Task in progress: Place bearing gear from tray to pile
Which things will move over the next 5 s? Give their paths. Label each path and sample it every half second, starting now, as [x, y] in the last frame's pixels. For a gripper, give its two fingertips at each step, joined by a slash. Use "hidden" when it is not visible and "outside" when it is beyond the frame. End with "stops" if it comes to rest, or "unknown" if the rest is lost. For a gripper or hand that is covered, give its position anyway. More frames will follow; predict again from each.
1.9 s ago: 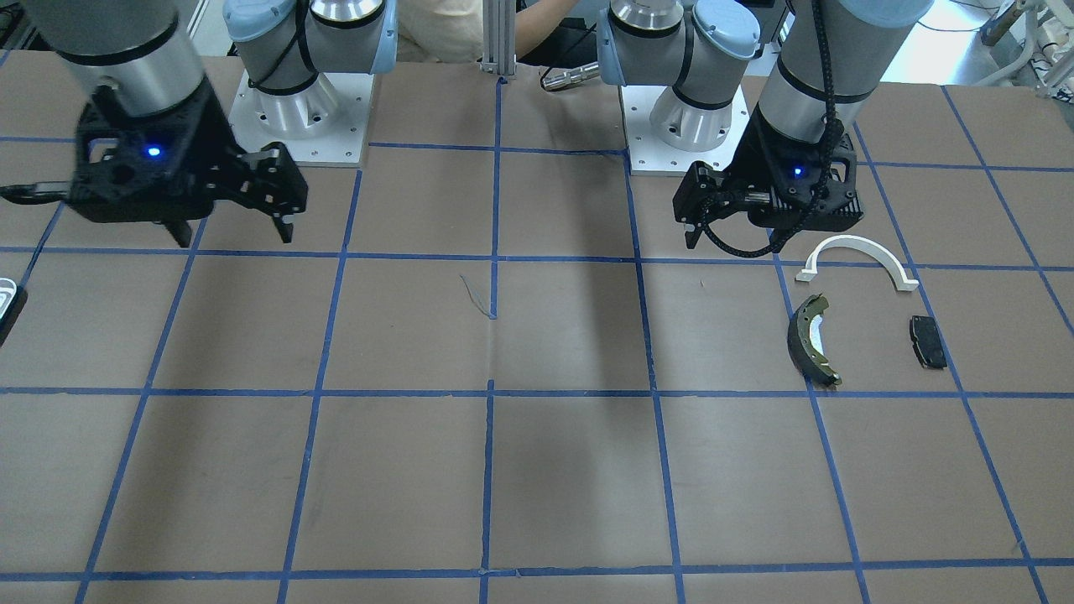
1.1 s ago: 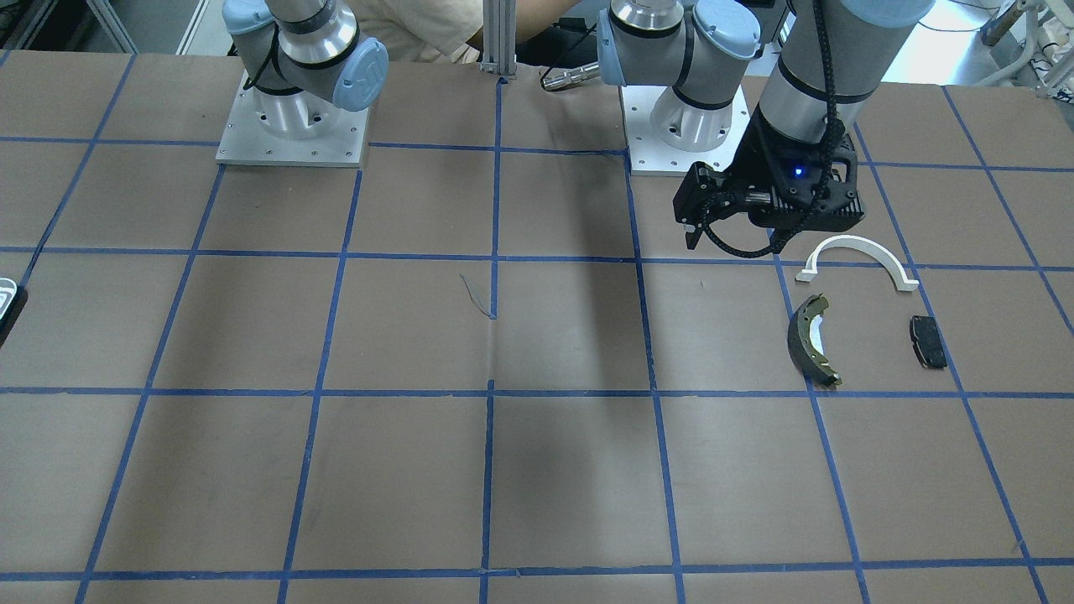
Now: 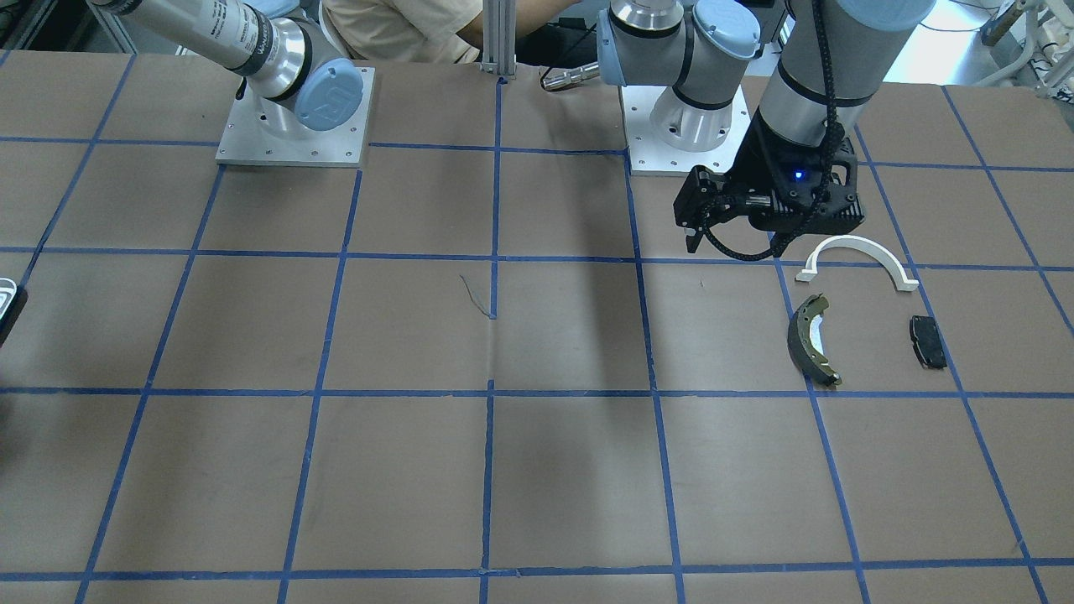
robot's left gripper: [768, 253]/[692, 249] [769, 254]/[693, 250] [773, 254]/[697, 250] [776, 254]/[700, 250] [777, 254]/[700, 250] [777, 254]/[700, 250] [776, 254]/[700, 250] [775, 254]/[699, 250] [775, 255]/[699, 252] [755, 278]/[684, 275] [675, 318]/[609, 316]
robot's right gripper: outside outside outside outside outside [121, 417]/[100, 420] [394, 395]/[377, 394] [521, 353]/[506, 352] [536, 352]/[497, 346] [366, 381]/[294, 374] [113, 369]/[25, 381]

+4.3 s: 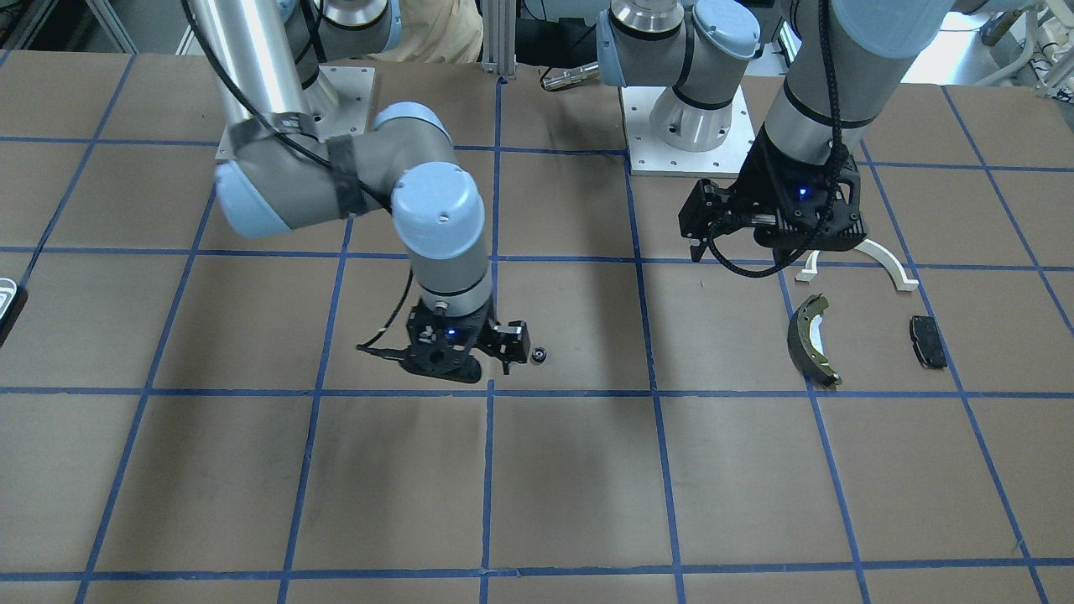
robot's left gripper: [769, 263]/[695, 260] [724, 304]/[655, 302] [635, 327]/[572, 326] [589, 341]/[530, 338] [574, 355]/[517, 350] [563, 358]/[524, 355] [554, 366]/[540, 365] [638, 386]/[621, 384] [812, 393]/[794, 390] [905, 378]/[890, 375] [892, 367]/[878, 365]
robot's right gripper: [485, 370]/[425, 361] [227, 382]/[146, 382] [32, 349]/outside outside outside outside outside outside outside outside outside

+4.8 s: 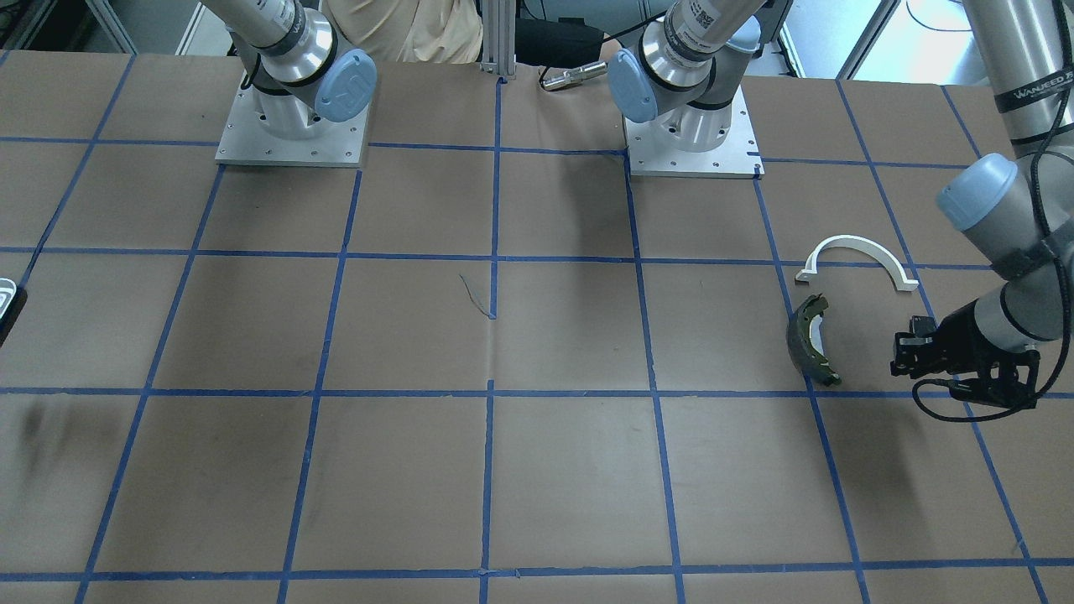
robot's left gripper: [906, 372]/[892, 370] [874, 358]/[860, 355] [869, 352]/[855, 350] [883, 349]/[852, 344] [916, 353]/[859, 344] [903, 354]/[839, 342] [776, 356]/[711, 344] [646, 350]/[582, 339] [588, 353]/[529, 341] [572, 356]/[517, 344] [562, 363]/[520, 353]
robot's right gripper: outside [67, 398]/[47, 406] [270, 410]/[250, 414] [462, 362]/[446, 364] [525, 340]/[510, 341] [531, 362]/[481, 363] [424, 390]/[348, 386] [326, 288]/[239, 281] [329, 261]/[242, 255] [338, 261]/[252, 260] [328, 258]/[239, 258]

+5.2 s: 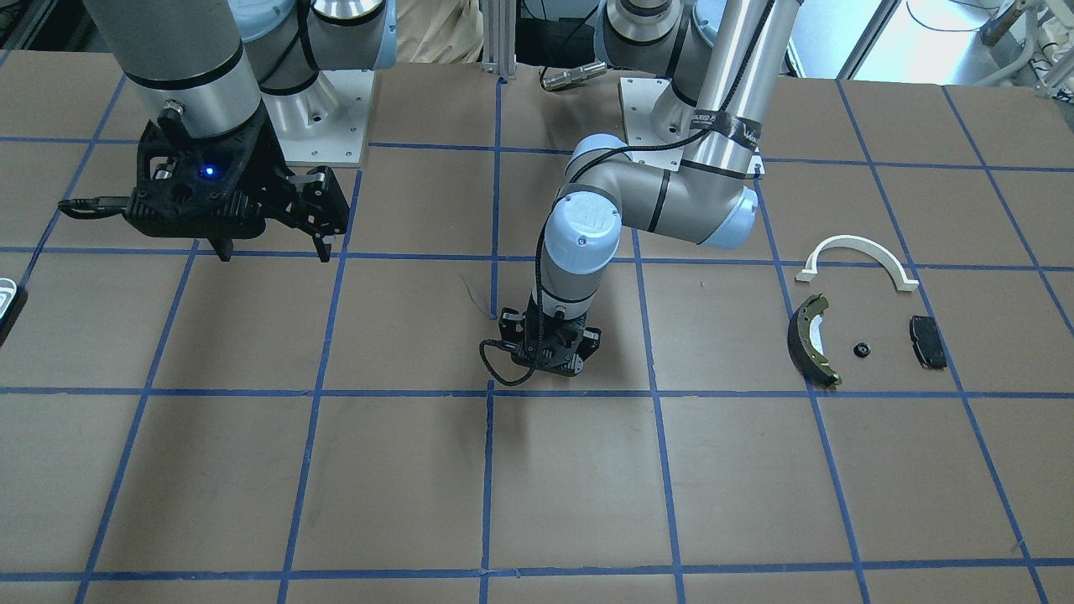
small black bearing gear: hidden hidden hidden hidden [885, 373] [896, 354] [884, 348] [874, 342] stops
robot's left gripper: [558, 363]/[522, 355] [547, 370]/[532, 366] [631, 401]/[614, 398] [808, 402]/[791, 400] [911, 370]/[896, 370] [904, 355]/[891, 355] [892, 348]/[879, 346] [879, 343]/[867, 342] [882, 344]/[869, 343] [884, 347]/[871, 345] [910, 342]/[863, 338]

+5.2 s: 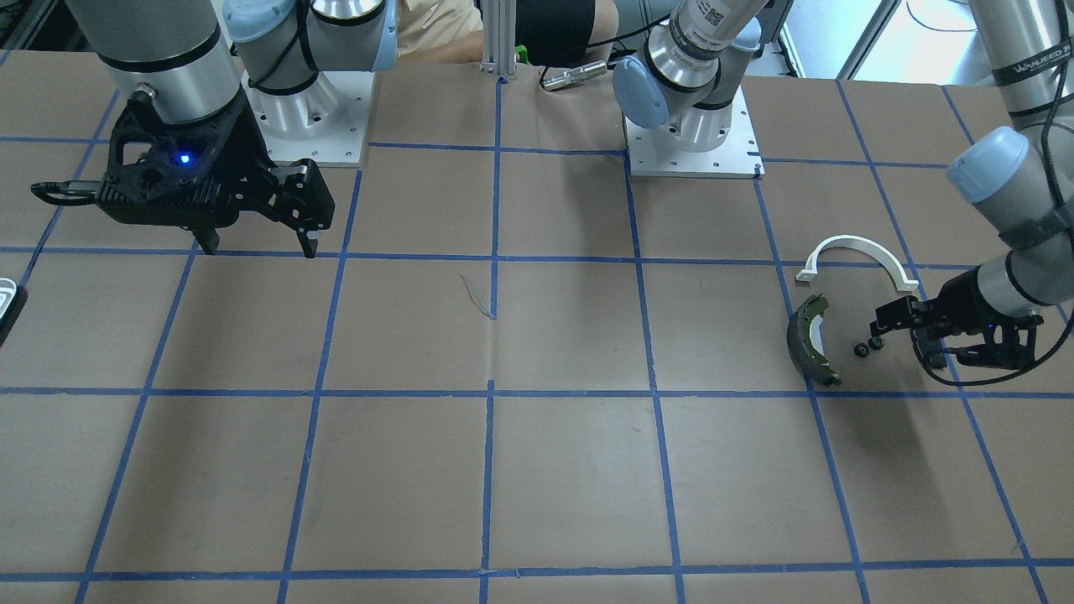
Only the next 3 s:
robot's left gripper: [922, 337]/[870, 332] [938, 340]/[871, 332] [851, 313]/[777, 304] [778, 279]/[702, 271] [773, 259]/[696, 251] [779, 256]/[700, 249] [778, 249]/[700, 242]

